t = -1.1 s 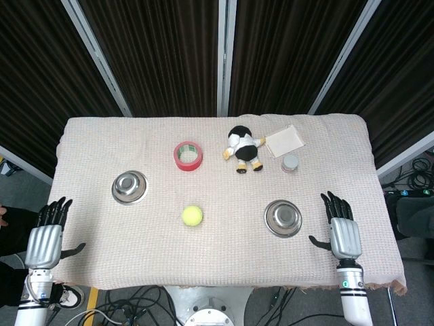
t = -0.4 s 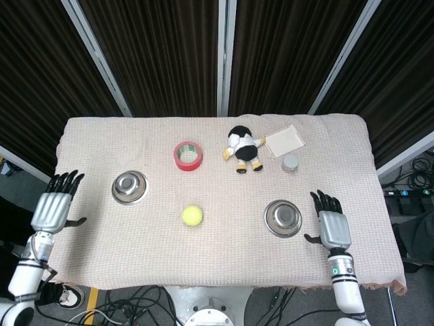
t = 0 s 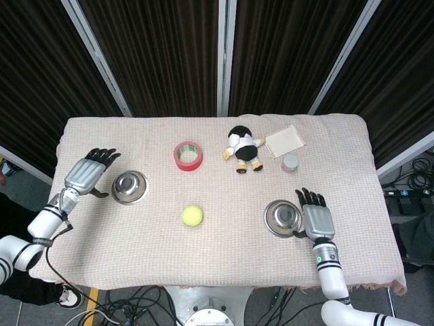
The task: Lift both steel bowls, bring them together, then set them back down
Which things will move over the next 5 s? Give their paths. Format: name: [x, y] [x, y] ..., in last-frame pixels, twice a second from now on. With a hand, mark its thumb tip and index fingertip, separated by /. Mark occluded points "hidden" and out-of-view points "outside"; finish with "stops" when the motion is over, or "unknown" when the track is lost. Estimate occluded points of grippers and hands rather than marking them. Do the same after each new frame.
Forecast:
steel bowl: [130, 187] [130, 187] [130, 189] [129, 190] [131, 170] [146, 158] [176, 175] [167, 165] [177, 174] [174, 181] [157, 171]
steel bowl: [283, 219] [283, 218] [282, 215] [281, 213] [284, 196] [263, 180] [214, 178] [213, 174] [201, 172] [200, 170] [216, 164]
left robot hand: [108, 195]/[120, 154] [120, 201]/[132, 163] [130, 205]/[144, 171] [128, 204]/[138, 175] [132, 186]/[134, 153] [151, 178]/[146, 139] [180, 192]/[175, 156] [172, 183]/[164, 146] [181, 192]/[176, 155] [176, 200]/[170, 162] [162, 190]/[154, 151]
right robot hand: [294, 232]/[296, 190] [286, 229]/[287, 193] [284, 226]/[284, 193] [282, 224]/[282, 196] [283, 212]/[289, 180] [260, 199]/[270, 163] [211, 199]/[219, 161] [212, 195]/[219, 157] [201, 193]/[205, 155] [201, 191]/[205, 152] [214, 185]/[222, 147]

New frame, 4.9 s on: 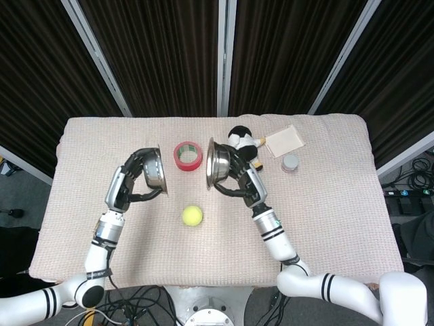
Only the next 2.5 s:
steel bowl: [156, 171] [164, 169] [130, 175] [126, 191] [135, 200] [140, 196]
steel bowl: [217, 164] [208, 165] [259, 175] [284, 210] [285, 221] [285, 218]
left robot hand: [161, 190]/[153, 151] [169, 187]/[162, 149] [134, 195]/[126, 154] [123, 206]/[130, 174] [127, 214]/[137, 179] [123, 212]/[134, 170]
right robot hand: [216, 185]/[223, 147] [206, 187]/[212, 147] [257, 197]/[269, 157] [284, 227]/[290, 194] [285, 239]/[289, 204] [285, 240]/[290, 196]

